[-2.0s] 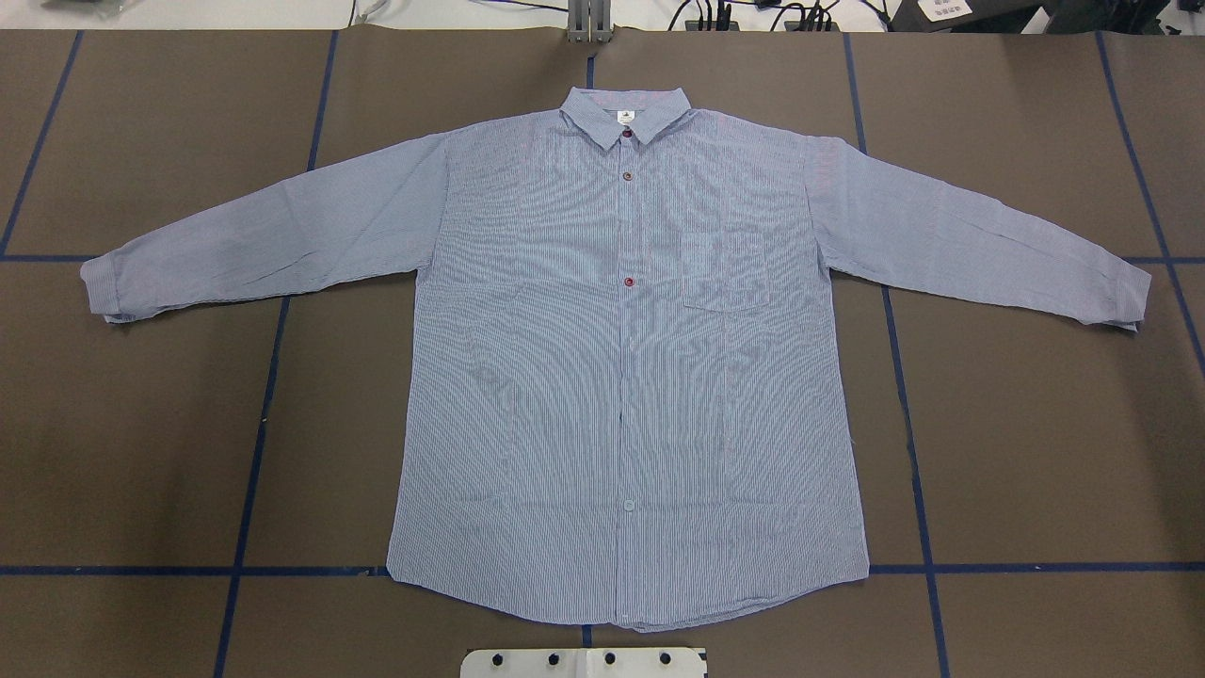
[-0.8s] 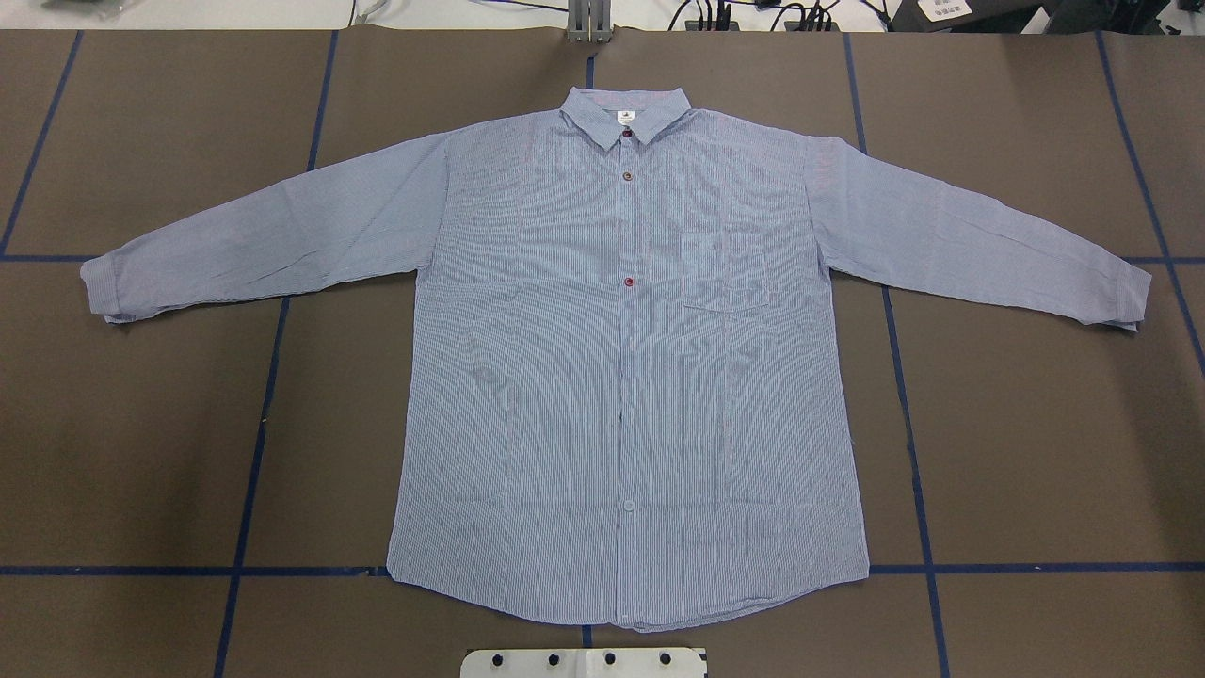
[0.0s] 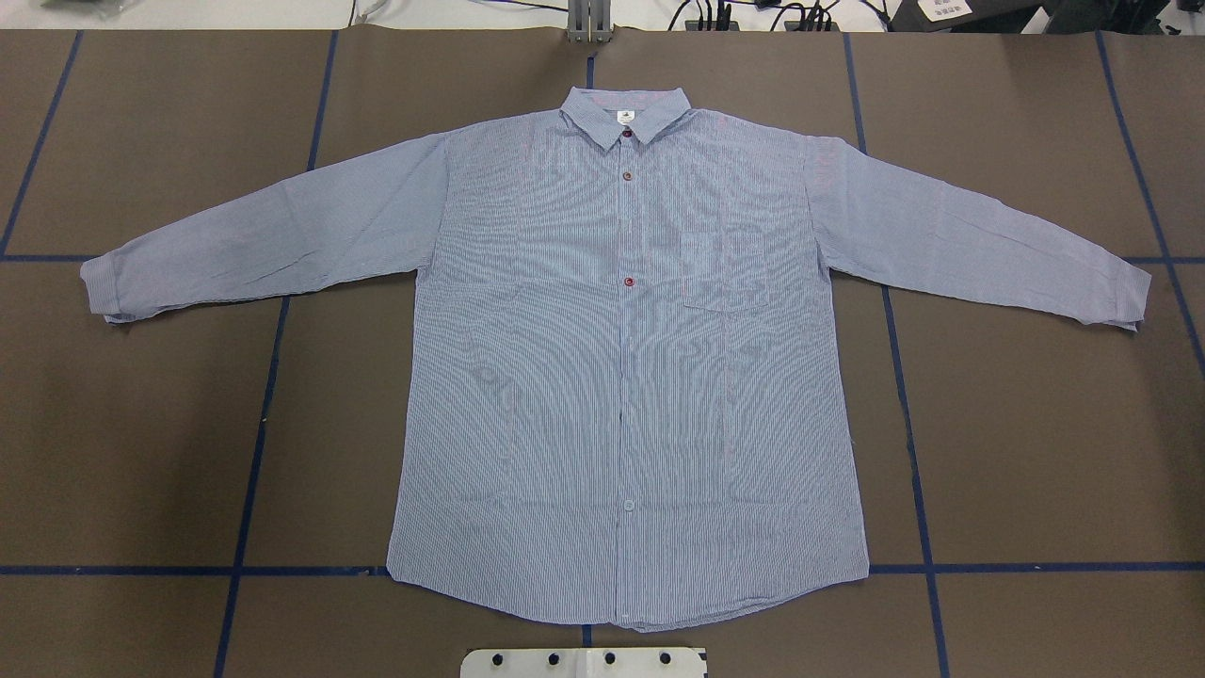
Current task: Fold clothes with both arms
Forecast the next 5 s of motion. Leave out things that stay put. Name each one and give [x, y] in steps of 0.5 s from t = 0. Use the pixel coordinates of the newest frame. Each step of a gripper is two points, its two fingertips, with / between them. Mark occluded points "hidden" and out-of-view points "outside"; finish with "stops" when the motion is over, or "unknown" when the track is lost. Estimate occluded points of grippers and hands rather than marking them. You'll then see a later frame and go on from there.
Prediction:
robot's right gripper: outside [1203, 306]/outside [1157, 306]/outside [1122, 303]/[1182, 304] [1119, 310]/[1174, 313] [1120, 310]/[1164, 314] [1117, 313]/[1155, 316] [1115, 318]/[1148, 321] stops

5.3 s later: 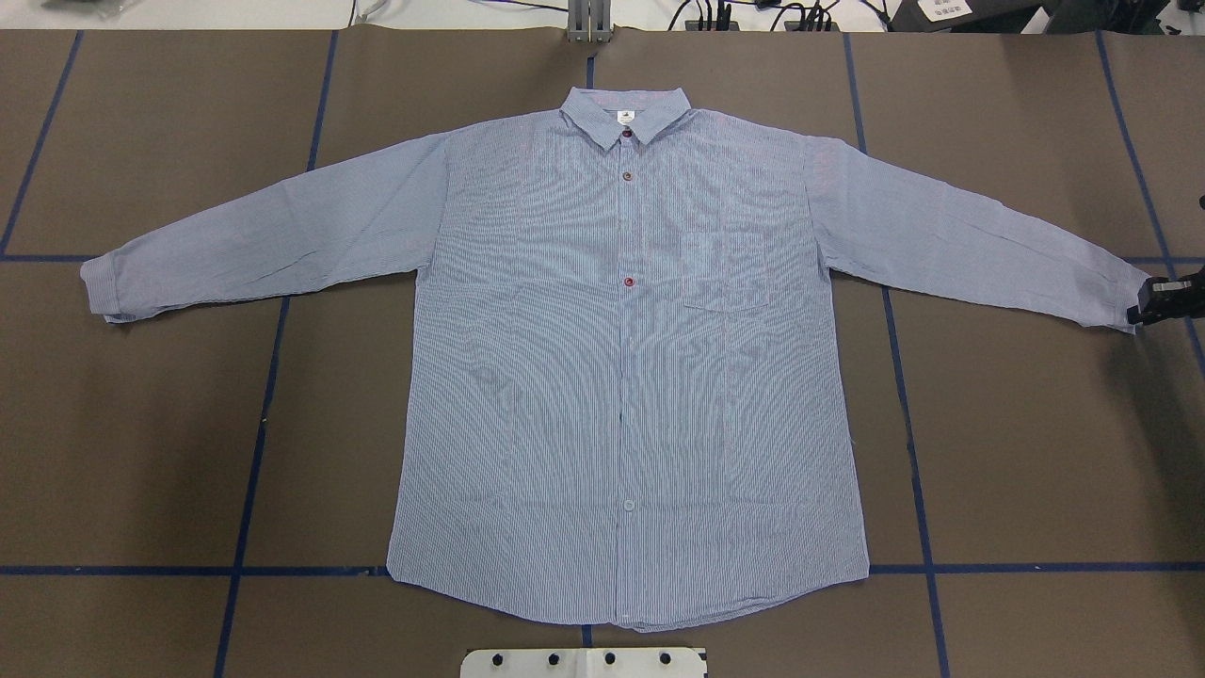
blue striped long-sleeved shirt: [623, 345] [623, 345] [623, 345] [613, 348] [601, 353] [592, 357] stops
robot's right gripper: [1129, 317]/[1144, 319] [1136, 311]/[1136, 311] [1125, 264]/[1125, 264] [1027, 187]/[1027, 187] [801, 136]/[802, 136] [672, 108]/[672, 108] [602, 122]/[602, 122] [561, 167]/[561, 167] [539, 198]/[540, 198] [509, 210]/[510, 210] [448, 216]/[493, 205]

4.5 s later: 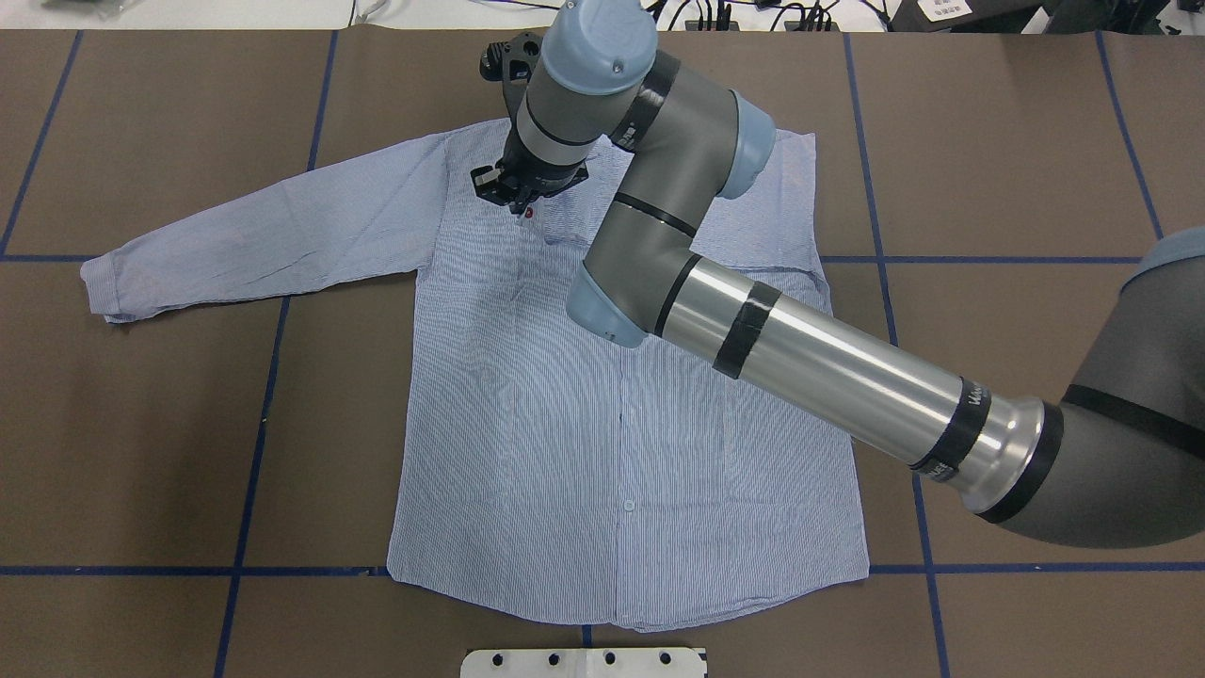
robot's left gripper: outside outside outside outside [19, 270]/[77, 248] [70, 300]/[119, 277] [82, 302]/[114, 286] [97, 297]/[108, 292] [107, 290]/[108, 290] [155, 250]/[156, 250] [285, 141]/[285, 140]
robot's right gripper: [513, 209]/[514, 209] [452, 216]/[491, 206] [455, 217]/[527, 204] [576, 215]/[651, 201] [737, 217]/[810, 195] [796, 218]/[868, 195] [798, 219]/[870, 196] [798, 220]/[870, 196] [798, 221]/[870, 198] [821, 236]/[893, 215] [916, 274]/[988, 252]

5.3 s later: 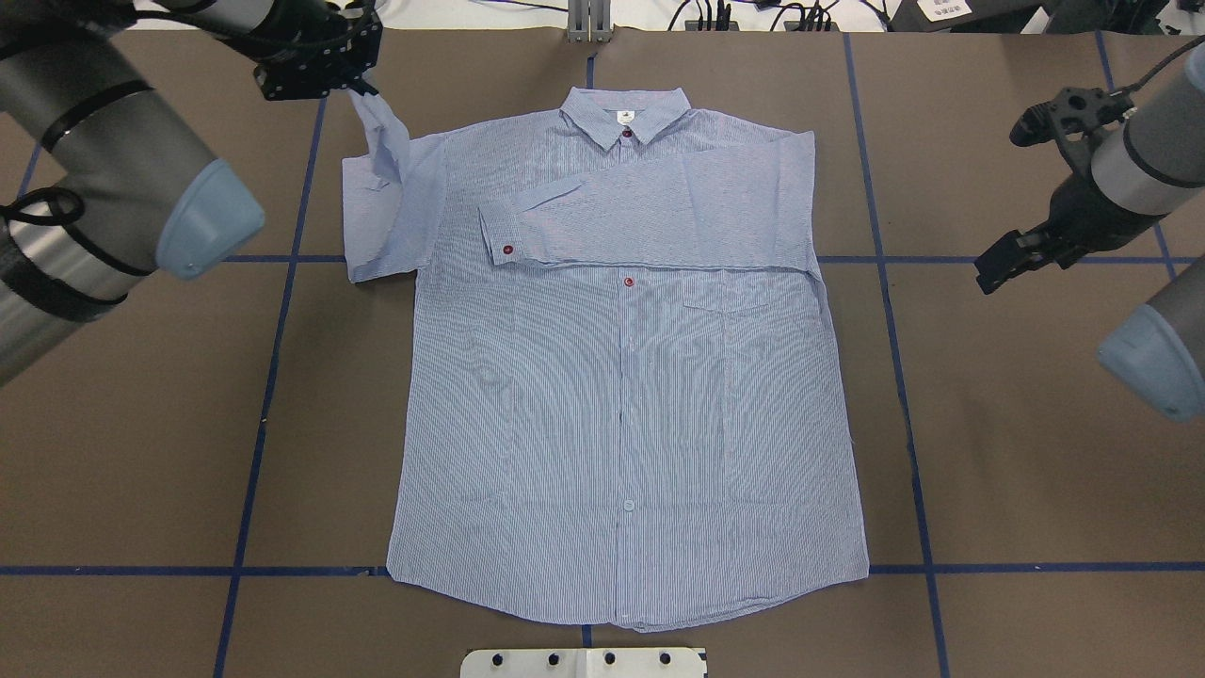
robot's left gripper: [371, 92]/[371, 92] [530, 76]/[531, 75] [606, 96]/[607, 96] [643, 148]/[643, 147] [693, 228]/[694, 228] [726, 272]/[746, 258] [703, 301]/[766, 263] [620, 309]/[689, 277] [543, 314]/[617, 287] [520, 320]/[596, 292] [518, 320]/[595, 292]
robot's right gripper: [981, 287]/[1052, 263] [1043, 303]/[1114, 280] [1048, 307]/[1120, 285] [1047, 307]/[1119, 285] [1047, 307]/[1119, 285] [1042, 302]/[1114, 280] [1023, 292]/[1094, 272] [948, 298]/[1018, 291] [865, 390]/[936, 391] [857, 498]/[927, 502] [844, 545]/[913, 547]

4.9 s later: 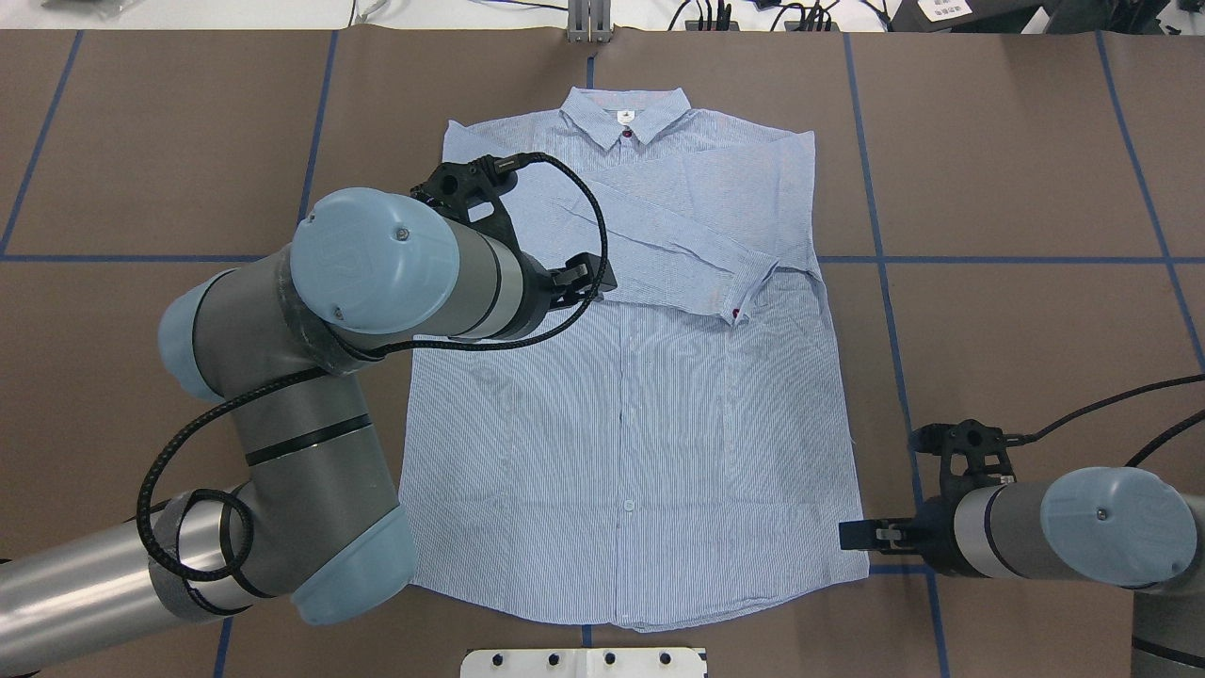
robot's left gripper: [518, 320]/[594, 292] [518, 320]/[595, 292] [518, 319]/[594, 291] [519, 319]/[596, 291] [519, 319]/[595, 290] [518, 318]/[594, 290] [518, 318]/[594, 290] [517, 317]/[594, 288] [517, 317]/[593, 289] [477, 337]/[552, 309] [403, 389]/[477, 363]
robot's right gripper: [846, 538]/[916, 540] [843, 560]/[900, 560] [833, 565]/[885, 565] [834, 566]/[884, 566] [836, 560]/[886, 561] [829, 558]/[875, 559] [838, 553]/[868, 554] [840, 551]/[867, 553] [853, 551]/[853, 551] [853, 539]/[853, 539] [854, 518]/[854, 518]

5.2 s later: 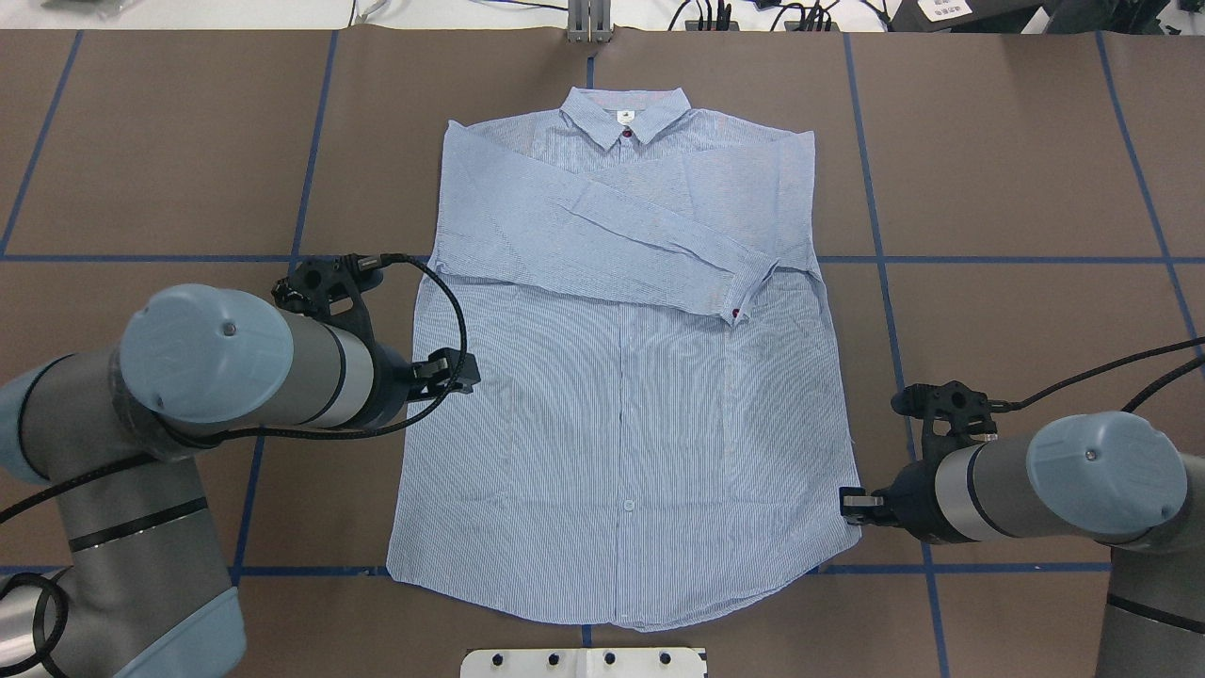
robot's left gripper: [391, 414]/[465, 390] [376, 486]/[449, 472] [358, 518]/[431, 510] [360, 525]/[428, 519] [368, 533]/[425, 528] [371, 547]/[428, 545] [374, 547]/[428, 547] [380, 547]/[428, 547] [383, 548]/[421, 548] [388, 549]/[419, 549] [393, 549]/[419, 549]

